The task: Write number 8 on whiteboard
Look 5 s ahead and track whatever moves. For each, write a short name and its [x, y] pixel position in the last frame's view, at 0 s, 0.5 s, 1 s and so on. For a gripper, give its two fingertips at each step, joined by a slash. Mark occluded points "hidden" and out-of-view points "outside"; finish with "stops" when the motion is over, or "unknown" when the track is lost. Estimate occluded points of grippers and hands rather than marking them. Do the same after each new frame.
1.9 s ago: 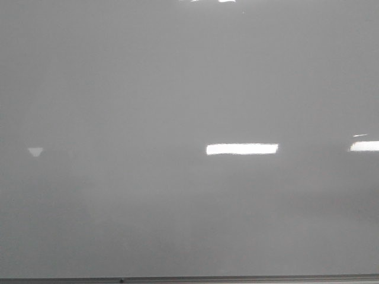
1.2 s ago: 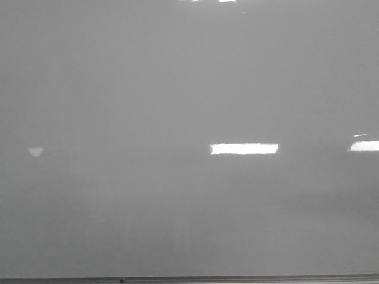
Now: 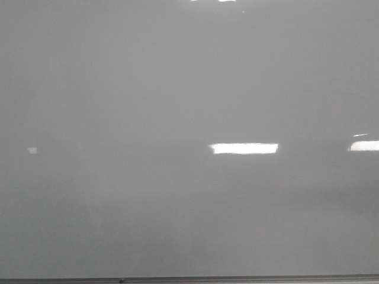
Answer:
black-capped whiteboard marker with red attachment: hidden hidden hidden hidden hidden hidden [1, 51] [104, 61] [143, 66] [143, 62] [161, 68]
robot's left gripper: outside outside outside outside outside outside outside [77, 109]/[76, 116] [101, 126]/[96, 136] [111, 115]/[108, 125] [101, 103]/[102, 120]
robot's right gripper: outside outside outside outside outside outside outside outside [218, 31]/[237, 26] [137, 70]/[153, 64] [142, 69]/[153, 65]

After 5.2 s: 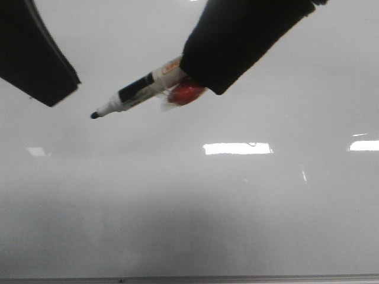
black-capped whiteboard marker with red attachment: [172, 73] [191, 74] [170, 60] [165, 77] [171, 131] [154, 144] [156, 90] [146, 42] [85, 36] [13, 60] [3, 51]
robot's left gripper: [57, 91]/[58, 103] outside outside outside outside outside outside outside outside outside outside
robot's right gripper: [174, 72]/[183, 70] [201, 72]/[213, 74] [180, 52]/[192, 53] [158, 87]/[169, 87] [208, 135]/[219, 134] [144, 149]/[155, 147] [185, 84]/[196, 84] [156, 50]/[167, 51] [107, 50]/[112, 41] outside/[9, 57] outside

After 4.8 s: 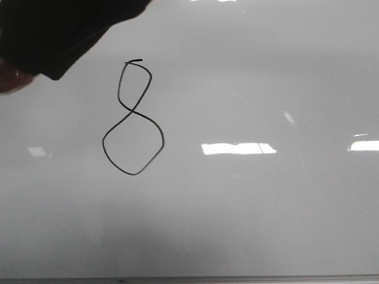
black-capped whiteboard marker with red attachment: [0, 52] [8, 49] hidden hidden hidden hidden hidden hidden hidden hidden hidden

